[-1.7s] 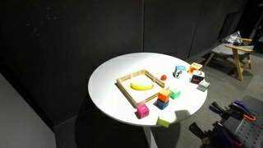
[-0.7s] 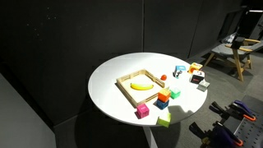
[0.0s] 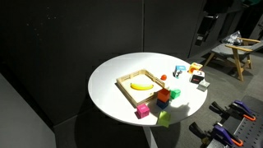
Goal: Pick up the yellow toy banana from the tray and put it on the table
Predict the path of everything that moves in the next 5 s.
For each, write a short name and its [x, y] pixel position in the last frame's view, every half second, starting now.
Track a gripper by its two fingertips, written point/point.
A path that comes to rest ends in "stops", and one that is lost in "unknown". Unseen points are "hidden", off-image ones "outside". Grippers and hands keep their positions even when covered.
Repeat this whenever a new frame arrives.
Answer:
gripper: [204, 42]/[199, 46] [185, 41]/[180, 45] [170, 45]/[165, 49] [160, 49]/[155, 55] [159, 49]/[154, 55] [156, 50]/[151, 55] [148, 55]/[144, 61] [146, 60]/[143, 66] [145, 63]/[142, 69] [145, 69]/[142, 75] [145, 74]/[143, 81]

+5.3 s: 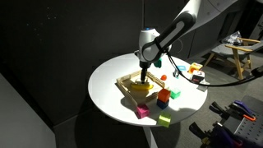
yellow toy banana: [142, 87] [142, 87] [142, 87] [142, 87] [142, 86] [142, 83] [143, 80] [144, 77] [146, 71] [153, 68] [160, 69]
gripper: [145, 75]/[143, 83] [145, 77]/[143, 85] [144, 79]/[142, 86] [143, 80]/[141, 87] [143, 81]/[141, 87] [142, 82]/[141, 85] [142, 79]/[141, 82] [143, 74]/[141, 77] [145, 69]/[142, 72] [152, 65]/[148, 68] [159, 66]/[156, 68]

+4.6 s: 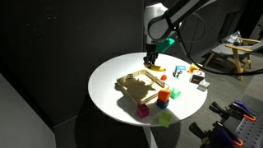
yellow toy banana: [155, 68] [161, 69] [168, 70] [171, 68] [173, 69] [173, 71] [173, 73] [174, 77] [175, 82] [177, 82] [178, 83]
gripper: [153, 65]/[150, 68] [161, 66]/[157, 69] [166, 67]/[163, 69] [170, 65]/[166, 67] [171, 67]/[167, 68] [172, 71]/[169, 72] [172, 71]/[168, 72] [172, 74]/[169, 76] [174, 79]/[170, 81] [176, 80]/[172, 81] [177, 80]/[173, 82]

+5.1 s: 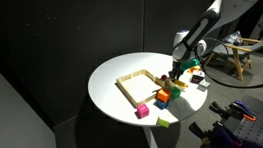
gripper: [177, 80]/[174, 82] [179, 80]/[174, 81] [179, 80]/[175, 81] [179, 80]/[174, 80] [181, 80]/[174, 79] [182, 79]/[171, 80] [180, 78]/[170, 80] [180, 75]/[171, 79] [180, 72]/[171, 76] [182, 69]/[172, 74] [185, 67]/[176, 72]

